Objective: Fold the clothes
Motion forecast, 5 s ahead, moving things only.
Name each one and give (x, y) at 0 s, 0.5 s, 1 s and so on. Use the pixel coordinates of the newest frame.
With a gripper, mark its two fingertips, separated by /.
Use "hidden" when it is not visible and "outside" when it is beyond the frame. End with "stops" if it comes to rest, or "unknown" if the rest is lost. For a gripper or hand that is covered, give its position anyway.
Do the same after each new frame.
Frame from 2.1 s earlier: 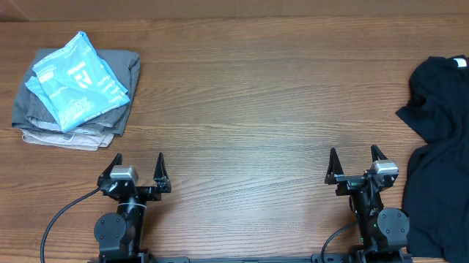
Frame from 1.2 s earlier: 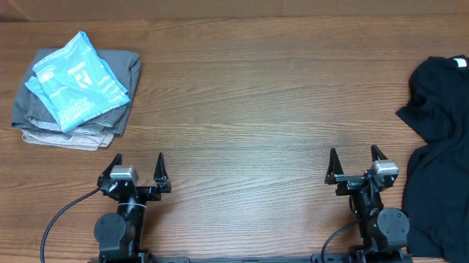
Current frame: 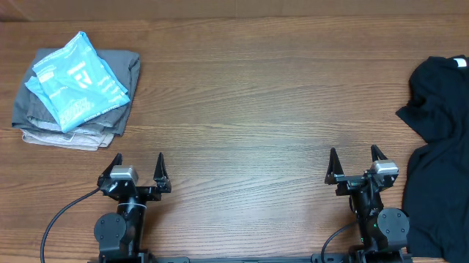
robot's right gripper: (332, 150)/(371, 146) (332, 150)/(371, 146) (332, 150)/(371, 146) (332, 151)/(369, 148) (360, 128)/(403, 133) (386, 91)/(430, 109) (399, 96)/(424, 110) (396, 98)/(417, 112) (391, 100)/(412, 115) (395, 104)/(411, 115) (404, 111)/(404, 111)

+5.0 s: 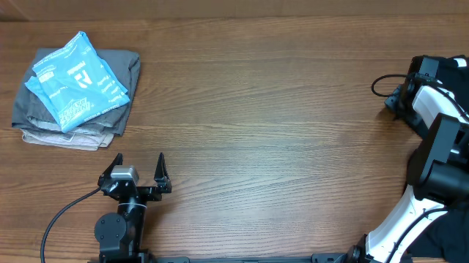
black T-shirt with white tag: (444, 155) (445, 153) (441, 142) (426, 132) (370, 129) (339, 130) (333, 130) (333, 130) (333, 130) (333, 130) (330, 131)
robot's left gripper: (122, 155)/(160, 154) (122, 155)/(160, 154) (122, 155)/(160, 154) (122, 155)/(160, 154) (122, 155)/(160, 154) (122, 155)/(160, 154) (122, 155)/(160, 154) (120, 154)/(159, 153) (141, 157)/(178, 163) (161, 150)/(190, 154) (165, 151)/(191, 153)
robot's right gripper: (404, 111)/(404, 111) (432, 79)/(432, 79) (451, 42)/(451, 42) (423, 13)/(423, 13) (270, 22)/(270, 22) (191, 80)/(191, 80) (175, 85)/(176, 85) (177, 91)/(178, 91) (178, 91)/(178, 91) (178, 85)/(179, 85) (163, 84)/(183, 82)

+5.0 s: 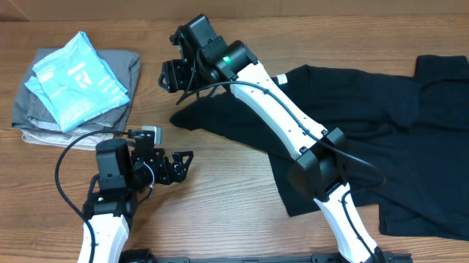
black T-shirt with white tag: (330, 131) (330, 131) (330, 131) (330, 131) (326, 131) (317, 129) (307, 125) (296, 121) (296, 121) (289, 120) (263, 113)
robot's left gripper: (165, 151)/(191, 153) (177, 109)/(197, 115) (247, 72)/(257, 76) (247, 80)/(255, 84) (244, 91)/(252, 95) (224, 82)/(233, 85) (187, 74)/(198, 74) (232, 54)/(242, 56) (243, 77)/(252, 81) (221, 73)/(231, 75) (171, 69)/(182, 68)
robot's right gripper: (163, 84)/(183, 82) (317, 53)/(339, 64) (405, 55)/(435, 85) (410, 56)/(439, 86) stops

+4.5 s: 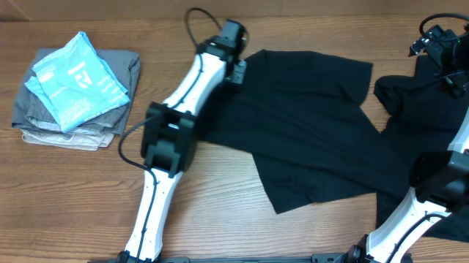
black T-shirt with white tag: (289, 120) (263, 113) (248, 110) stops
robot's left gripper: (221, 73)/(231, 75) (171, 69)/(182, 68) (201, 27)/(219, 27) (189, 33)/(224, 33) (176, 41)/(220, 39) stops
robot's right gripper: (410, 56)/(439, 85) (410, 56)/(439, 85) (410, 56)/(439, 85) (410, 52)/(439, 82) (383, 43)/(383, 43) (307, 53)/(307, 53) (307, 58)/(307, 58) (307, 55)/(307, 55) (305, 42)/(306, 42) (319, 36)/(319, 36) (304, 61)/(304, 61)

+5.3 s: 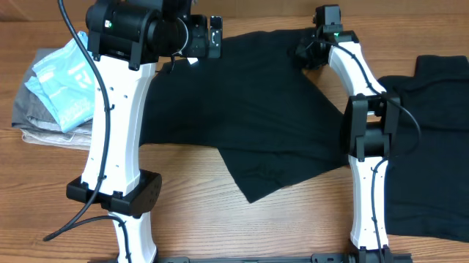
plain black garment: (427, 152) (427, 152) (427, 152) (427, 152) (428, 152) (434, 149) (435, 148) stops
robot's right gripper: (302, 51)/(302, 51) (308, 29)/(310, 30) (368, 43)/(369, 43) (385, 110)/(385, 110) (393, 139)/(393, 139) (437, 150)/(437, 150) (431, 100)/(431, 101) (388, 102)/(388, 102) (399, 100)/(403, 103) (419, 61)/(421, 63) (365, 111)/(365, 111)

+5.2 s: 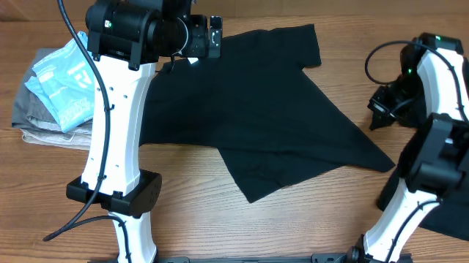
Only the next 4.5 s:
black T-shirt with white tag: (248, 108) (248, 108) (249, 105) (249, 100) stops
robot's right gripper: (371, 129)/(371, 129) (360, 151)/(360, 151) (363, 113)/(363, 113) (364, 93)/(364, 93) (355, 68)/(364, 73) (384, 29)/(396, 36) (379, 58)/(389, 64) (363, 88)/(363, 88) (344, 112)/(344, 112) (343, 107)/(343, 107)

